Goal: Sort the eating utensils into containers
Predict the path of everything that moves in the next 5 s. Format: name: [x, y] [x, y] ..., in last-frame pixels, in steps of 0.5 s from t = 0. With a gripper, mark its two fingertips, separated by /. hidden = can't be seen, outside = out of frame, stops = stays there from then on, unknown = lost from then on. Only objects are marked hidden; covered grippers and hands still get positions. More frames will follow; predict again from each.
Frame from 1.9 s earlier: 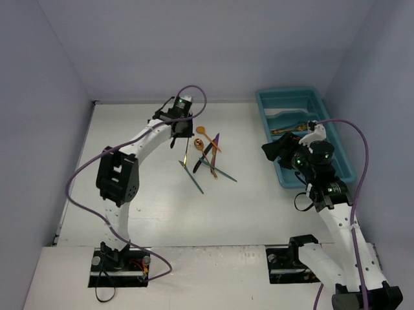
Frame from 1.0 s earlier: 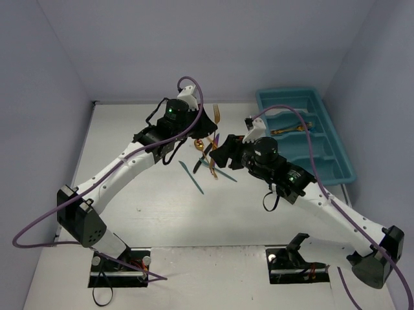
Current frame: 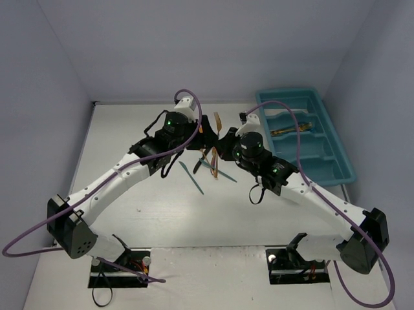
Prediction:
gold fork: [217, 141] [266, 123] [298, 116] [292, 130] stops
teal plastic knife: [219, 170] [219, 170] [219, 170] [219, 170] [219, 170] [219, 170] [218, 172] [219, 173] [220, 174] [223, 169] [232, 154]
robot's left gripper: [201, 137]/[216, 137] [135, 133]/[154, 131] [130, 152]/[149, 152] [130, 152]/[149, 151] [130, 151]/[149, 151] [131, 151]/[149, 151] stops
robot's right gripper: [215, 142]/[217, 142] [272, 121]/[273, 122] [297, 115]/[298, 117] [294, 110]/[297, 118] [263, 98]/[273, 104] [214, 147]/[226, 143] [218, 168]/[228, 163] [219, 172]/[228, 168] [218, 167]/[227, 162] [220, 180]/[227, 177] [219, 174]/[221, 173]

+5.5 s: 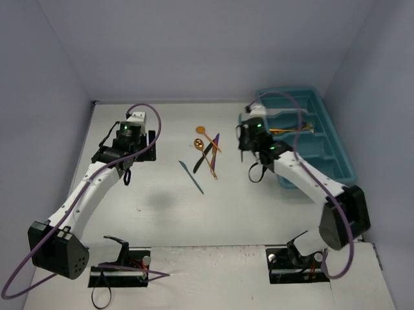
teal plastic knife: [241, 138] [298, 146] [299, 150] [296, 153] [296, 153] [296, 153] [296, 153] [296, 153] hidden [296, 153] [296, 153]
teal plastic knife: [191, 177] [191, 177] [191, 177] [191, 177] [191, 177] [191, 177] [191, 177] [189, 178] [235, 130] [294, 137] [302, 147]
robot's right gripper: [241, 139]/[243, 139] [300, 144]/[301, 146] [300, 150]/[301, 152] [290, 129]/[299, 140] [208, 153]/[220, 149] [188, 180]/[195, 176] [189, 181]/[194, 178] [188, 180]/[190, 178] [214, 128]/[216, 128] [298, 140]/[300, 142] [302, 146]/[304, 149]

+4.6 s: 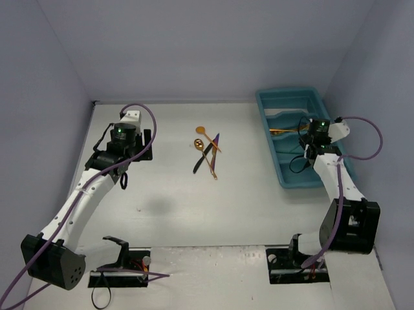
teal plastic knife: [306, 141] [300, 150] [297, 154] [297, 154] [297, 154] hidden hidden [297, 154] hidden [297, 154] [297, 154]
iridescent purple knife: [215, 153] [215, 153] [215, 153] [215, 153] [221, 153] [235, 152] [247, 152] [249, 143] [281, 131] [300, 146] [298, 152]
robot's right gripper: [305, 139]/[306, 141] [301, 141]/[305, 147] [249, 121]/[264, 126] [210, 160]/[224, 159] [211, 158]/[222, 158] [220, 155]/[224, 155] [247, 156]/[250, 156] [247, 149]/[251, 150] [287, 132]/[290, 134] [301, 149]/[303, 151] [294, 136]/[305, 149]

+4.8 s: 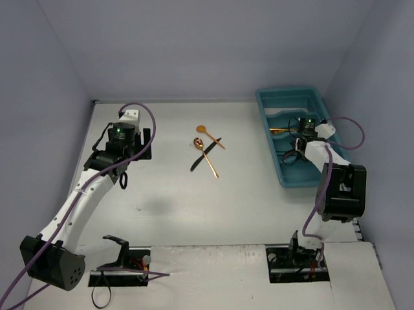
black knife: [206, 155] [206, 155] [206, 155] [206, 155] [206, 155] [207, 156] [213, 157] [204, 153] [207, 151] [216, 150] [221, 149]
shiny gold spoon: [206, 158] [206, 158] [206, 158] [206, 158] [206, 158] [208, 159] [224, 166] [235, 170] stops
robot's left gripper: [125, 149]/[146, 149] [142, 151]/[162, 154] [188, 150]/[202, 156] [195, 159]/[206, 165] [196, 158]/[205, 163] [202, 161]/[204, 162] [208, 165]/[210, 166] [201, 156]/[204, 157] [201, 157]/[204, 158] [213, 155]/[216, 157] [215, 156]/[218, 157]
robot's right gripper: [297, 146]/[301, 151] [298, 123]/[309, 136] [280, 145]/[292, 156] [275, 154]/[287, 164] [274, 156]/[286, 166] [273, 157]/[285, 167] [272, 158]/[285, 168] [271, 158]/[283, 168] [242, 157]/[254, 165] [223, 140]/[233, 146] [222, 141]/[227, 143]

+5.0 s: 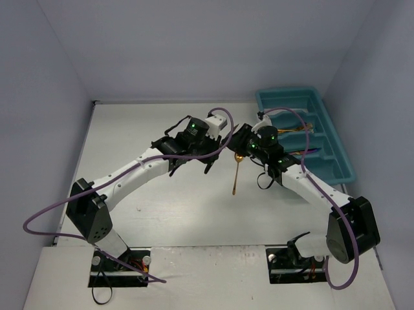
black knife: [221, 149] [225, 147] [287, 131] [301, 147] [300, 155] stops
shiny gold spoon: [237, 170] [237, 170] [237, 170] [237, 170] [237, 170] [237, 170] [237, 170] [237, 170] [236, 170] [249, 168] [292, 162]
robot's left gripper: [215, 156]/[218, 157] [212, 154]/[221, 159] [170, 139]/[190, 143] [122, 148]/[148, 147] stops
robot's right gripper: [222, 141]/[227, 143] [225, 139]/[226, 139] [291, 125]/[292, 127] [310, 142]/[311, 144] [306, 136]/[311, 147] [270, 118]/[283, 125] [235, 149]/[247, 150] [235, 164]/[242, 165] [235, 167]/[237, 167] [234, 153]/[236, 154] [307, 137]/[308, 139]

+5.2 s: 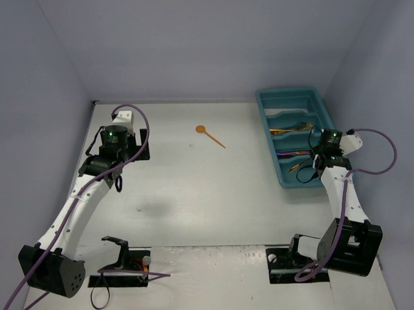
shiny gold spoon: [309, 159] [310, 170] [309, 177] stops
orange plastic spoon: [210, 136] [210, 136] [210, 136] [210, 136] [210, 136] [209, 136] [208, 136] [205, 140] [219, 143] [266, 131] [311, 164]
robot's right gripper: [317, 153]/[318, 155] [318, 165]/[319, 168] [309, 158]/[312, 164] [236, 132]/[246, 131] [213, 142]/[223, 137] [206, 143]/[216, 139] [204, 142]/[212, 138] [202, 139]/[203, 138] [211, 151]/[213, 150] [294, 133]/[296, 135] [316, 162]/[317, 165]

